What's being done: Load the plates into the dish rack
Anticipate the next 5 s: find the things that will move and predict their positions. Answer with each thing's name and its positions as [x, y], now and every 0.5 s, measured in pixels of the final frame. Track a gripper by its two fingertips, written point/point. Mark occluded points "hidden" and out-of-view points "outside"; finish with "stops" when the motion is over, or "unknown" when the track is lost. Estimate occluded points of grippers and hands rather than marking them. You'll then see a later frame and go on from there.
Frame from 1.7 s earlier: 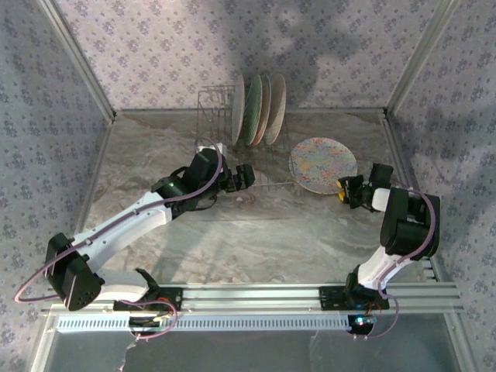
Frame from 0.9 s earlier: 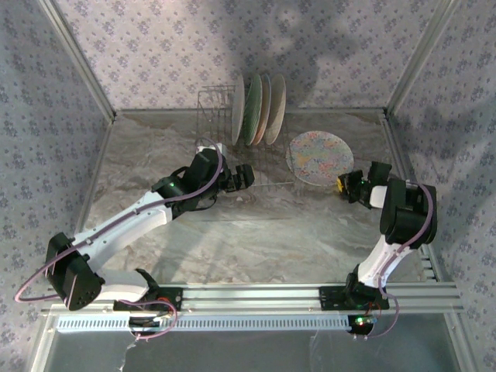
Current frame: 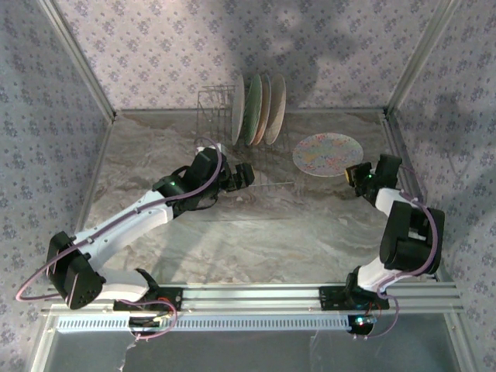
multicolored patterned plate: [328, 154] [330, 154] [335, 146] [337, 141] [339, 137] [342, 131] [342, 128] [342, 126] [342, 125] [343, 120] [340, 120]
robot's left gripper: [223, 180]/[249, 173] [223, 181]/[249, 172] [223, 181]/[248, 172] [239, 180]/[261, 164] [265, 165]/[283, 145] [284, 157]/[300, 136] [296, 151]/[311, 130] [304, 145]/[315, 128] [310, 136]/[314, 130] [312, 132]/[312, 131] [311, 127]/[311, 126]
robot's right gripper: [347, 170]/[347, 171] [348, 168]/[348, 168] [353, 160]/[353, 161] [356, 156]/[356, 157] [358, 153]/[358, 154] [361, 147]/[361, 147] [360, 145]/[360, 146] [361, 143]/[361, 143] [360, 144]/[360, 144] [359, 146]/[359, 146] [360, 138]/[358, 153]

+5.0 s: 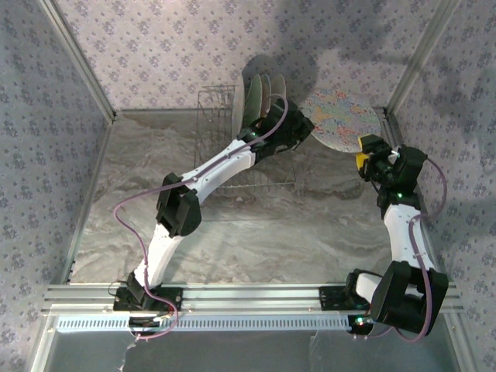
multicolored patterned plate: [340, 120] [327, 116] [305, 120] [280, 126] [255, 133] [259, 127] [261, 122] [263, 121] [266, 120] [259, 106] [248, 98]
robot's left gripper: [311, 127]/[311, 127] [299, 122]/[299, 122] [253, 105]/[253, 105] [200, 129]/[200, 129] [214, 132]/[214, 132] [219, 126]/[219, 126] [221, 123]/[221, 123] [222, 125]/[223, 124] [216, 132]/[229, 124] [188, 141]/[210, 133] [149, 155]/[177, 147]
robot's right gripper: [360, 138]/[358, 153] [362, 127]/[363, 149] [353, 121]/[359, 137] [316, 119]/[322, 125] [298, 125]/[304, 130] [295, 127]/[301, 132] [297, 130]/[299, 132] [299, 130]/[299, 130] [301, 128]/[301, 128] [298, 118]/[298, 118] [281, 114]/[282, 114]

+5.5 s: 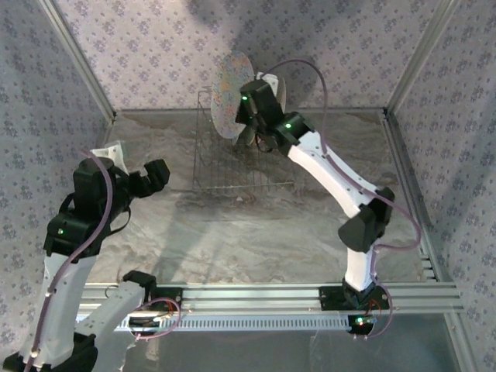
multicolored patterned plate: [233, 95] [227, 102] [229, 106] [229, 107] [229, 109] [227, 109] stops
robot's left gripper: [132, 173]/[162, 164] [129, 181]/[159, 171] [130, 185]/[160, 175] [130, 188]/[160, 178] [130, 187]/[160, 177] [131, 186]/[161, 177] [130, 186]/[161, 177] [129, 185]/[160, 178] [131, 189]/[162, 181] [123, 189]/[155, 183] [113, 185]/[148, 180]
robot's right gripper: [250, 104]/[251, 105] [230, 107]/[231, 107] [237, 109]/[237, 109] [238, 109]/[239, 109] [237, 110]/[238, 110] [233, 104]/[234, 104] [231, 112]/[232, 112] [227, 116]/[229, 116] [214, 116]/[224, 118] [212, 95]/[244, 99] [277, 114]/[311, 116]

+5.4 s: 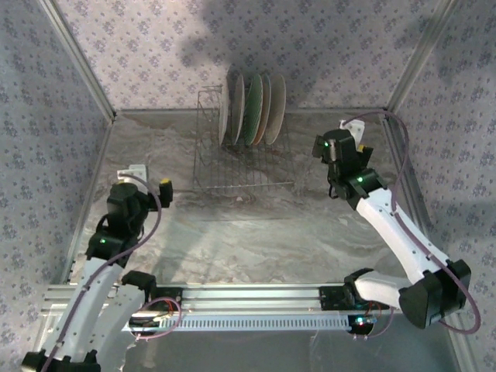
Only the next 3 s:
robot's left gripper: [131, 182]/[164, 181] [137, 188]/[167, 186] [140, 186]/[167, 184] [141, 181]/[167, 180] stops
robot's right gripper: [325, 139]/[357, 147] [335, 152]/[367, 160] [334, 157]/[365, 162] [333, 167]/[364, 171] [333, 172]/[363, 173] [327, 177]/[354, 176] [327, 179]/[353, 178]

